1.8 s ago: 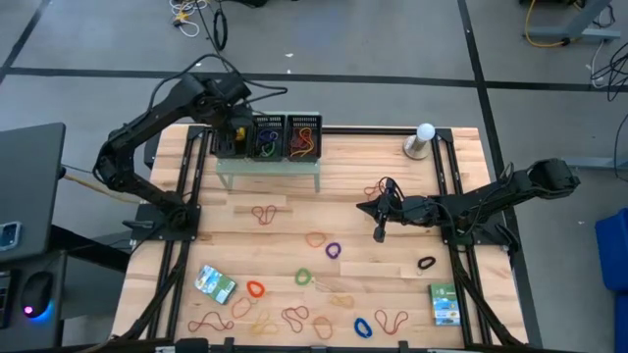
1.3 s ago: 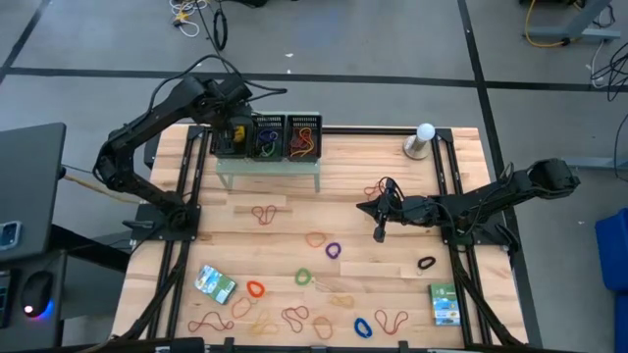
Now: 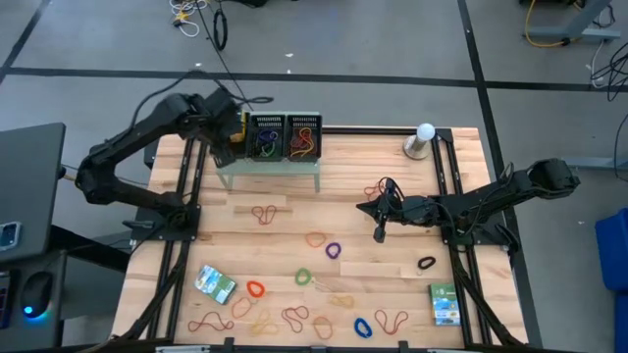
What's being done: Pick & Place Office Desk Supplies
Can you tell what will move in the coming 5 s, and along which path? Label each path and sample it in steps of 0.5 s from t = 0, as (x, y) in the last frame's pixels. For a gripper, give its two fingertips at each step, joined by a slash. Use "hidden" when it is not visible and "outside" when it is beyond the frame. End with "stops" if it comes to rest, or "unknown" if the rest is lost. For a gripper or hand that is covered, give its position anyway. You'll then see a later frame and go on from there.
robot's left gripper: (229, 142)/(229, 142) (234, 141)/(234, 142) (234, 143)/(234, 143) (234, 139)/(234, 140) (236, 136)/(236, 136) (230, 132)/(231, 133) (267, 157)/(268, 158) (295, 185)/(295, 186) (313, 216)/(313, 217) (314, 224)/(314, 224) (314, 223)/(314, 223)
robot's right gripper: (356, 207)/(357, 206) (356, 207)/(357, 206) (356, 207)/(357, 206) (356, 207)/(357, 206) (356, 207)/(357, 206) (357, 206)/(357, 205) (357, 206)/(357, 205) (356, 208)/(356, 207) (355, 208)/(355, 207) (383, 200)/(388, 197) (377, 191)/(387, 189)

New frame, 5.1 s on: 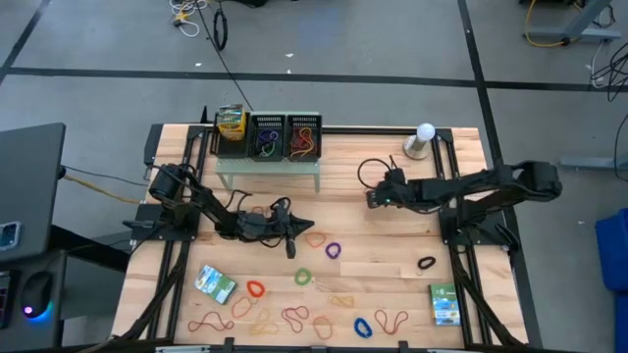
red rubber band: hidden hidden hidden hidden hidden (316, 110) (306, 133) stops
robot's left gripper: (314, 223)/(314, 223) (314, 223)/(314, 223) (314, 223)/(314, 223) (314, 224)/(314, 224) (307, 220)/(307, 220) (307, 219)/(307, 219) (307, 219)/(307, 220) (307, 219)/(307, 220) (309, 222)/(309, 222) (321, 241)/(321, 241) (308, 264)/(309, 268)
robot's right gripper: (375, 191)/(385, 189) (369, 189)/(378, 186) (369, 187)/(369, 187) (367, 178)/(367, 178) (350, 142)/(351, 142) (323, 107)/(323, 107) (311, 118)/(312, 117) (302, 128)/(311, 120) (334, 153)/(335, 151) (355, 204)/(355, 203) (358, 206)/(359, 205)

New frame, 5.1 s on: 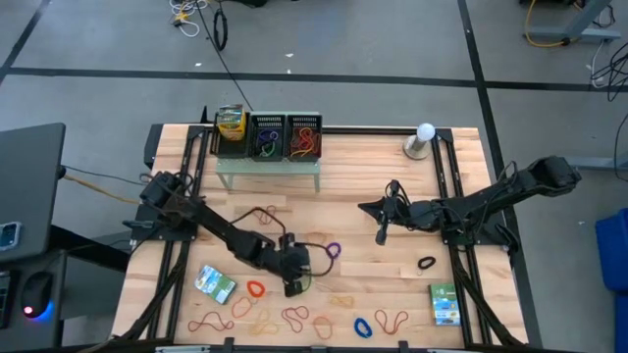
green hair tie: (303, 277) (303, 277) (303, 275) hidden hidden (269, 139) stops
robot's left gripper: (309, 265)/(310, 271) (302, 265)/(304, 276) (300, 265)/(303, 272) (290, 253)/(290, 254) (283, 184)/(283, 185) (264, 132)/(265, 132) (261, 130)/(267, 135) (277, 174)/(279, 178) (279, 241)/(279, 242) (275, 287)/(275, 292) (250, 315)/(249, 322)

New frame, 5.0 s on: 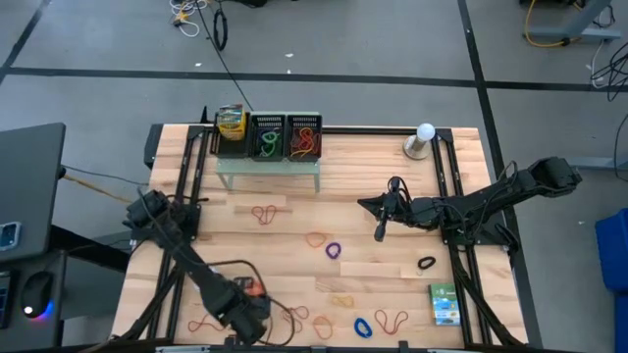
robot's left gripper: (250, 315)/(249, 322) (244, 310)/(246, 317) (245, 316)/(246, 318) (260, 308)/(260, 309) (306, 244)/(306, 244) (328, 173)/(328, 174) (310, 135)/(310, 135) (295, 127)/(299, 134) (303, 168)/(303, 168) (297, 198)/(297, 199) (290, 197)/(290, 198)
robot's right gripper: (357, 202)/(358, 200) (357, 202)/(358, 200) (357, 202)/(358, 200) (357, 202)/(358, 200) (357, 202)/(358, 200) (357, 202)/(358, 200) (357, 202)/(358, 201) (357, 202)/(358, 201) (358, 202)/(358, 201) (358, 203)/(358, 201) (355, 238)/(356, 236)

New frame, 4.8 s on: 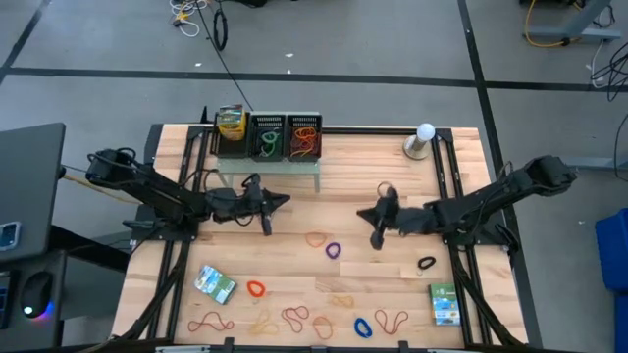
yellow rubber band: (341, 301) (341, 301) hidden hidden hidden hidden hidden hidden (300, 139) stops
robot's right gripper: (357, 214)/(357, 213) (352, 270)/(353, 263) (347, 300)/(347, 291) (341, 303)/(342, 295) (343, 298)/(343, 297) (334, 235)/(334, 235) (317, 140)/(317, 140) (307, 134)/(309, 132) (307, 133)/(315, 124) (327, 159)/(327, 158) (340, 210)/(340, 209)

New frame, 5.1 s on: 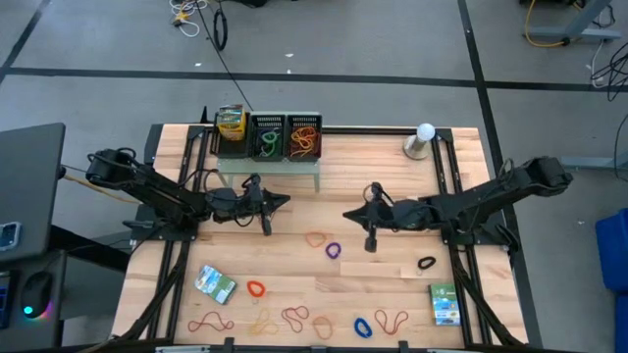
robot's left gripper: (290, 197)/(290, 198) (292, 190)/(293, 191) (304, 224)/(304, 224) (283, 248)/(283, 252) (266, 273)/(266, 279) (257, 279)/(257, 287) (257, 277)/(256, 281) (270, 232)/(270, 232) (268, 211)/(268, 213) (278, 248)/(277, 256) (273, 246)/(272, 253)

